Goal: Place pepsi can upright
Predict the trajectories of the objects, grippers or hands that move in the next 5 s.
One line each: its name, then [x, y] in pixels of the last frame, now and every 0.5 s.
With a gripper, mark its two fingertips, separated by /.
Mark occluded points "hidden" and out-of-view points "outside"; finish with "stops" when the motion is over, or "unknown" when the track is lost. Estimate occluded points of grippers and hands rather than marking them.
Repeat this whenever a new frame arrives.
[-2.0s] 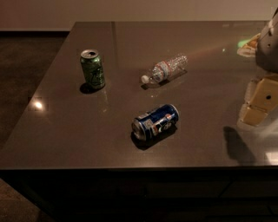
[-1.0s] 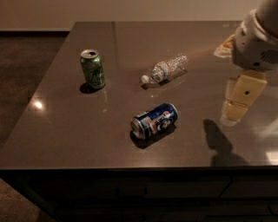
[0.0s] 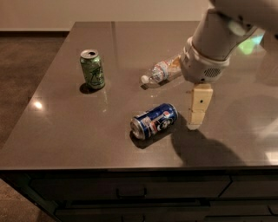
blue pepsi can: [154, 121] [155, 122] [155, 122] [155, 121] [154, 121] [156, 113] [162, 97] [168, 82] [173, 77] [177, 74] [183, 70]
robot gripper: [170, 69]/[192, 127] [154, 78]/[186, 132] [147, 84]/[185, 136] [146, 92]/[181, 135] [153, 104]/[169, 125] [156, 97]/[170, 116] [162, 81]/[176, 100] [168, 68]/[184, 86] [171, 60]/[189, 79] [173, 56]/[193, 74] [178, 53]/[199, 68]

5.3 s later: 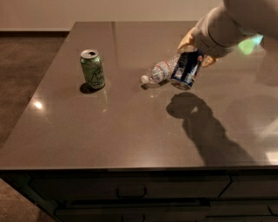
blue pepsi can: [188, 68] [189, 63] [191, 61] [191, 61] [193, 62] [196, 68] [196, 74] [195, 78] [194, 82] [192, 85] [191, 88]
robot gripper: [181, 51]/[203, 64] [180, 47]/[200, 60] [182, 47]/[199, 58] [181, 48]/[197, 57] [183, 49]/[198, 58] [187, 56]/[197, 58] [187, 64]/[195, 60] [186, 71]/[194, 64] [185, 75]/[194, 67] [182, 80]/[197, 69] [178, 85]/[207, 69]

